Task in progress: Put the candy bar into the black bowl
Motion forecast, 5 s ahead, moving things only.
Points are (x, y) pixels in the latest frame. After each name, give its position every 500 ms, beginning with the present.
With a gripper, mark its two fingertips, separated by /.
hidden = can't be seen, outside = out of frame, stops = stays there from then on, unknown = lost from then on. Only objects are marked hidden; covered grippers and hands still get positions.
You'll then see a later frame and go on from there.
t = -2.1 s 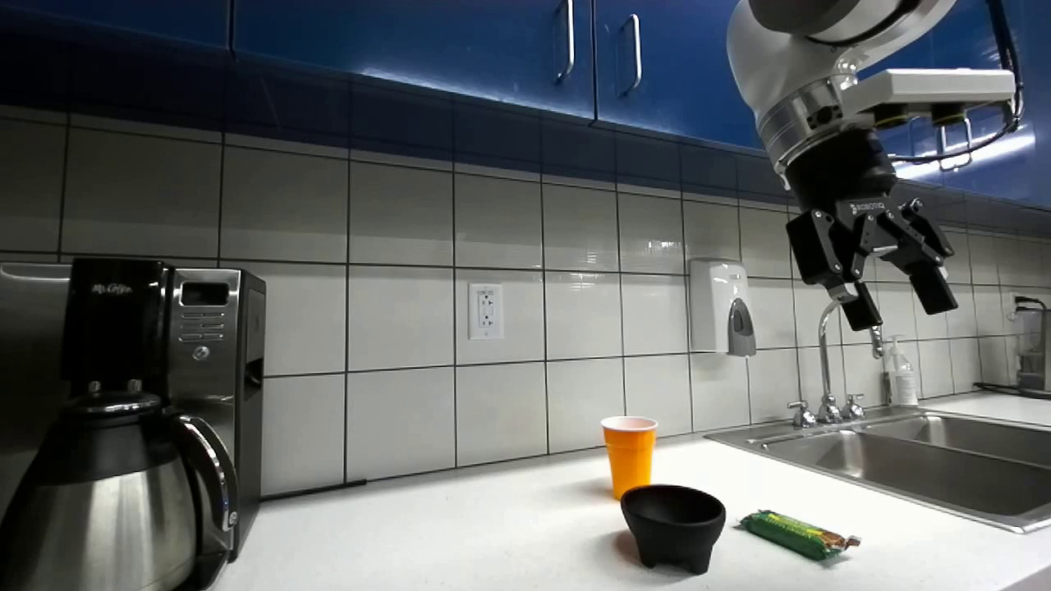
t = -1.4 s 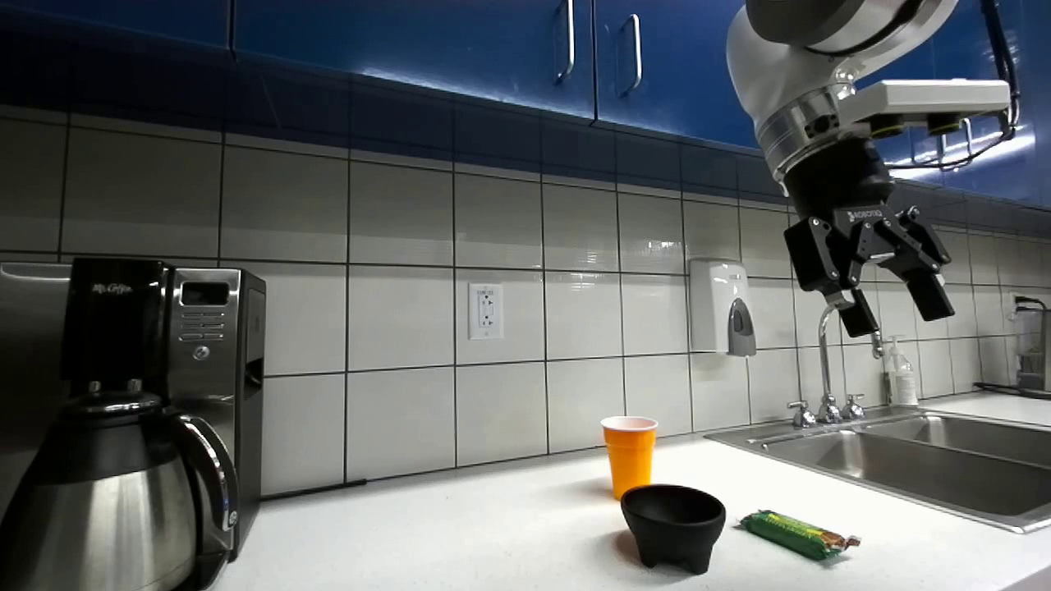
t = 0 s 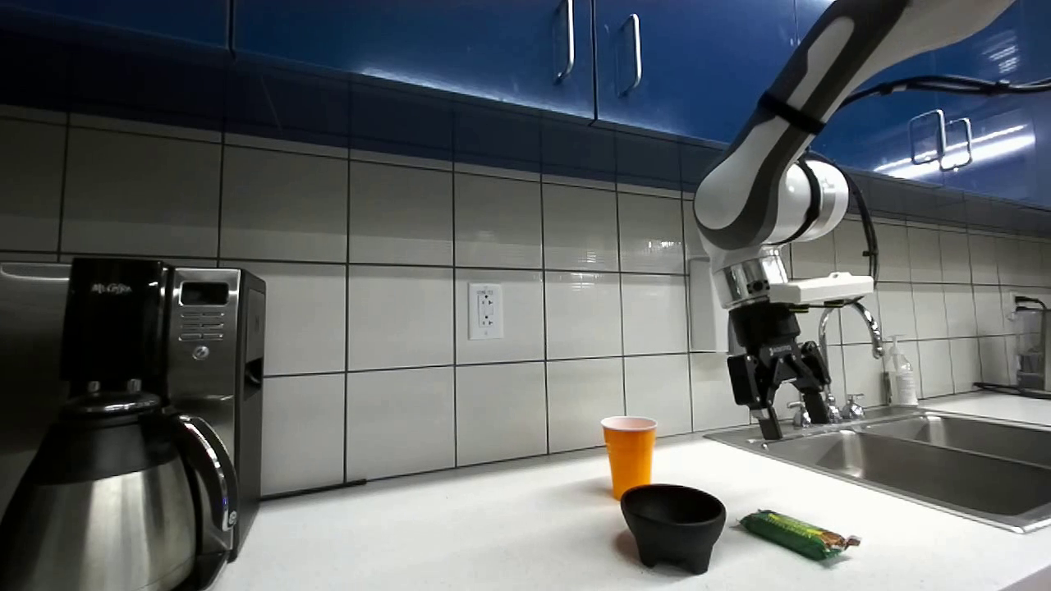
green candy bar: (796, 534) (796, 534) (796, 534) (796, 534) (796, 534) (795, 525) (793, 511) (789, 495) (777, 476) (770, 465) (775, 472)
gripper: (818, 423)/(778, 438) (800, 457)/(764, 474) (795, 481)/(761, 500) (800, 499)/(767, 521) (812, 521)/(782, 547) (808, 530)/(786, 550) (803, 536)/(789, 549) (795, 491)/(779, 499) (785, 466)/(769, 474) (770, 466)/(756, 475) (783, 477)/(771, 488)

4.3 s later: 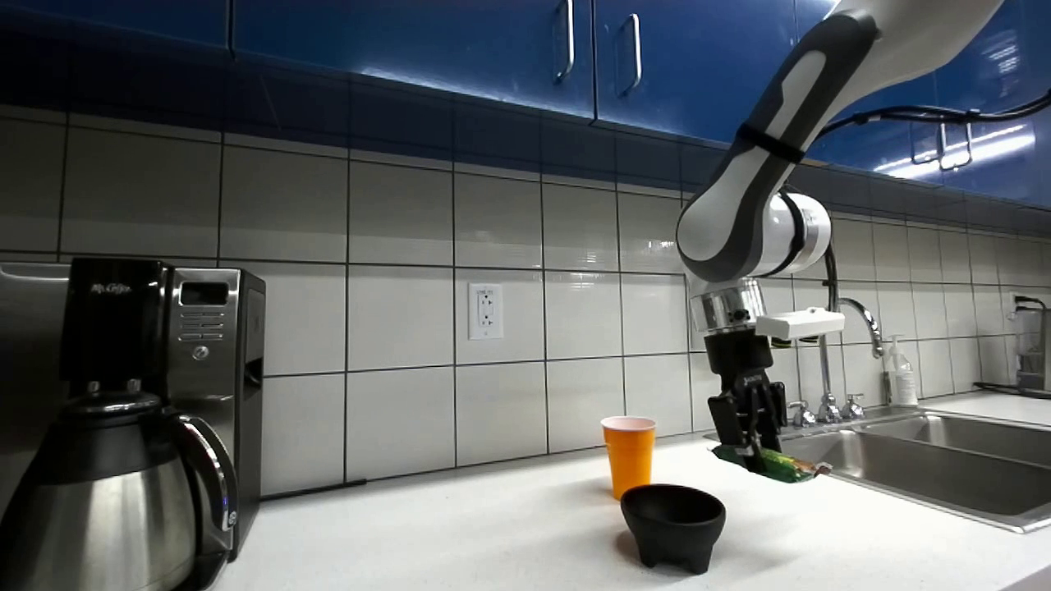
green candy bar: (768, 463) (772, 470) (778, 476) (760, 479) (744, 492) (721, 497) (704, 504) stops
gripper: (773, 466)/(759, 475) (777, 473)/(765, 484) (785, 480)/(774, 491) (766, 482)/(757, 494) (750, 498)/(740, 510) (729, 499)/(719, 511) (731, 489)/(715, 510) (726, 465)/(703, 489) (752, 415)/(719, 429) (809, 407)/(776, 421) (844, 396)/(812, 410)

